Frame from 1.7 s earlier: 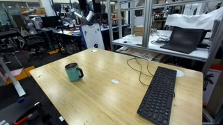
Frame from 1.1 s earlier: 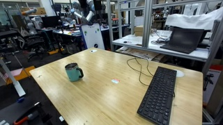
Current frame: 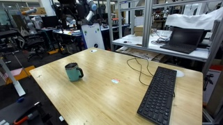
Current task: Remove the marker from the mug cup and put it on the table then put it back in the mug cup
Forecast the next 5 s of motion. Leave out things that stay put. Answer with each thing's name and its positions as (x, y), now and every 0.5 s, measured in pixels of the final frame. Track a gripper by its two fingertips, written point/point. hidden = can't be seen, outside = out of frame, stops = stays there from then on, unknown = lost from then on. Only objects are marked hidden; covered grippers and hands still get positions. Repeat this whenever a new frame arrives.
gripper: (80, 30)/(67, 29) (83, 37)/(69, 37) (79, 36)/(64, 38) (81, 37)/(67, 40) (82, 40)/(68, 43) (85, 46)/(74, 49) (80, 49)/(68, 52) (74, 55)/(63, 57) (74, 59)/(67, 61) (75, 62)/(68, 64) (75, 66)/(68, 67)

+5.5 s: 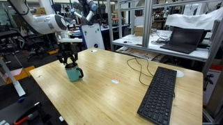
grey marker with black cap: (73, 72) (73, 73) (72, 73) (73, 67) (80, 63) (87, 61) (92, 64) (91, 67) (90, 69) (91, 71) (91, 72)
gripper: (75, 66)/(68, 68) (75, 69)/(69, 70) (75, 70)/(72, 71) (76, 64)/(74, 64) (79, 53)/(76, 54) (90, 59)/(87, 59) (94, 63)/(91, 64) (94, 66)/(91, 67) (92, 68)/(90, 69) (93, 68)/(90, 69) (95, 66)/(88, 69)

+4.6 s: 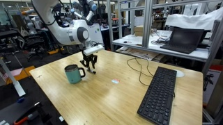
gripper: (93, 68)/(90, 70) (96, 64)/(87, 68) (94, 58)/(85, 61) (92, 60)/(84, 64) (89, 63)/(80, 66) (90, 64)/(82, 68) (90, 64)/(82, 68) (91, 65)/(83, 69) (93, 68)/(85, 71) (93, 68)/(89, 69) (91, 68)/(89, 68)

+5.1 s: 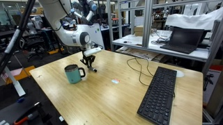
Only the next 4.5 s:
grey marker with black cap: (92, 69) (91, 63) (85, 54) (81, 55) (78, 59) (77, 56) (75, 61) (74, 67) (73, 71) (73, 71)
gripper: (91, 67)/(89, 68) (91, 62)/(89, 63) (85, 53)/(83, 54) (81, 53)/(79, 54) (79, 55)/(76, 56) (78, 52)/(76, 52) (75, 56)/(72, 56) (74, 59)/(69, 59) (80, 58)/(69, 58) (81, 59)/(69, 59)

